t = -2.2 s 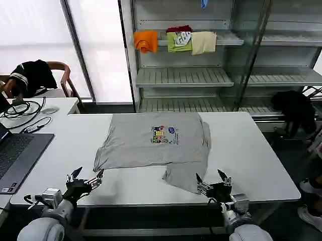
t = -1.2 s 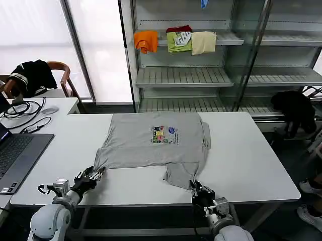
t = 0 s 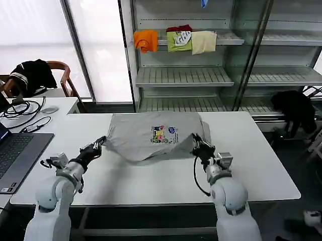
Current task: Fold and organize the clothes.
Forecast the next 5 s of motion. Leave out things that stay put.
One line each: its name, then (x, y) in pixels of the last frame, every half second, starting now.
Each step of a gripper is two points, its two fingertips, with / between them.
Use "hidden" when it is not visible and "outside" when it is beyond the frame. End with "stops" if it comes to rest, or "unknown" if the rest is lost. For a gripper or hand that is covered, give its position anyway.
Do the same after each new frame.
gray printed shirt: (157, 136) (156, 131) (156, 130) (156, 130) (156, 130) (156, 130) (156, 131) (156, 135) (153, 150) (150, 164) (149, 168)
robot's left gripper: (103, 132)/(103, 132) (102, 124)/(102, 124) (97, 128)/(111, 125) (95, 131)/(109, 129) (101, 138)/(115, 138) (109, 141)/(109, 141) (110, 142)/(110, 142) (104, 147)/(104, 147) (89, 172)/(89, 172) (73, 187)/(92, 187) (63, 171)/(83, 169)
robot's right gripper: (193, 121)/(193, 121) (191, 109)/(191, 109) (182, 106)/(197, 106) (187, 108)/(202, 107) (197, 132)/(212, 130) (202, 139)/(202, 139) (200, 140)/(200, 140) (203, 146)/(203, 146) (202, 170)/(202, 170) (197, 184)/(215, 183) (195, 151)/(214, 150)

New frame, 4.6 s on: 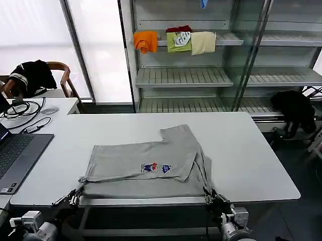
gray printed shirt: (149, 167) (149, 168) (149, 168) (149, 168) (149, 168) (149, 167) (147, 166) (145, 167) (144, 172) (143, 175) (143, 177)
robot's left gripper: (70, 187)/(89, 186) (65, 162)/(85, 161) (85, 137)/(101, 137) (90, 139)/(105, 140) (100, 144)/(100, 144) (102, 146)/(102, 146) (100, 140)/(100, 140) (97, 139)/(97, 139) (95, 147)/(95, 147) (93, 153)/(93, 153) (84, 158)/(99, 159)
robot's right gripper: (197, 182)/(216, 181) (192, 142)/(211, 140) (180, 120)/(196, 119) (178, 122)/(192, 120) (184, 127)/(184, 127) (183, 129)/(183, 129) (180, 120)/(180, 120) (188, 127)/(188, 127) (195, 146)/(195, 146) (196, 161)/(196, 161) (194, 163)/(212, 160)

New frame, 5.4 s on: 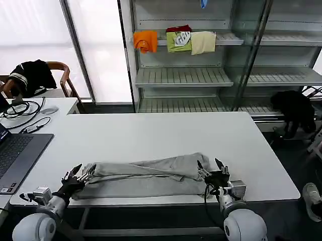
gray printed shirt: (143, 178) (141, 177) (139, 177) (137, 177) (98, 170) (102, 170) (112, 173) (114, 173) stops
robot's left gripper: (80, 165)/(97, 165) (87, 172)/(87, 172) (92, 175)/(92, 175) (76, 165)/(76, 165) (29, 138)/(29, 138) (89, 141)/(89, 141) (126, 152)/(135, 157) (140, 162)/(155, 170) (121, 149)/(139, 155) (76, 153)/(94, 155) (76, 162)/(92, 163)
robot's right gripper: (197, 156)/(215, 154) (198, 148)/(217, 146) (200, 147)/(219, 144) (201, 146)/(220, 144) (198, 148)/(217, 146) (203, 151)/(221, 149) (204, 151)/(222, 149) (203, 150)/(221, 148) stops

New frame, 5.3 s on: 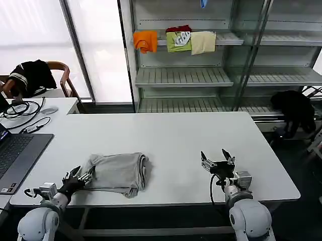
gray printed shirt: (115, 174) (94, 167) (73, 159) (58, 152) (78, 157) (112, 156) (137, 154) (139, 155) (139, 155) (141, 155) (148, 155)
robot's left gripper: (87, 166)/(89, 166) (92, 167)/(92, 167) (66, 150)/(66, 150) (17, 112)/(18, 112) (86, 148)/(87, 149) (137, 145)/(137, 145) (152, 137)/(169, 141) (121, 122)/(139, 124) (97, 127)/(115, 127) (88, 132)/(106, 131) (93, 135)/(110, 135)
robot's right gripper: (202, 148)/(220, 146) (203, 148)/(221, 146) (204, 147)/(222, 145) (202, 149)/(221, 147) (209, 154)/(227, 152) (210, 151)/(228, 150) (200, 149)/(218, 148) (177, 148)/(180, 148) (165, 154)/(165, 154) (168, 148)/(168, 148) (173, 142)/(187, 146)

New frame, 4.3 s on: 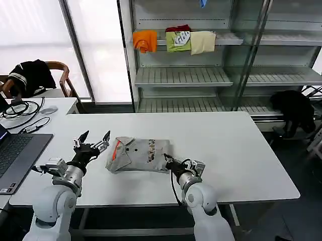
gray printed shirt: (138, 155) (145, 155) (151, 154) (158, 154) stops
robot's left gripper: (90, 130)/(109, 130) (90, 133)/(108, 133) (94, 140)/(111, 139) (87, 145)/(105, 145) (89, 144)/(107, 144) (91, 144)/(109, 145) (92, 147)/(110, 148) (92, 152)/(110, 153) (89, 155)/(107, 157) (87, 158)/(106, 160) (86, 158)/(105, 160)
robot's right gripper: (165, 151)/(165, 151) (175, 145)/(175, 145) (188, 145)/(203, 147) (215, 143)/(233, 141) (230, 145)/(248, 141) (232, 145)/(251, 140) (225, 144)/(244, 139) (222, 146)/(241, 142) (217, 160)/(237, 155) (215, 167)/(235, 162) (216, 169)/(236, 164)

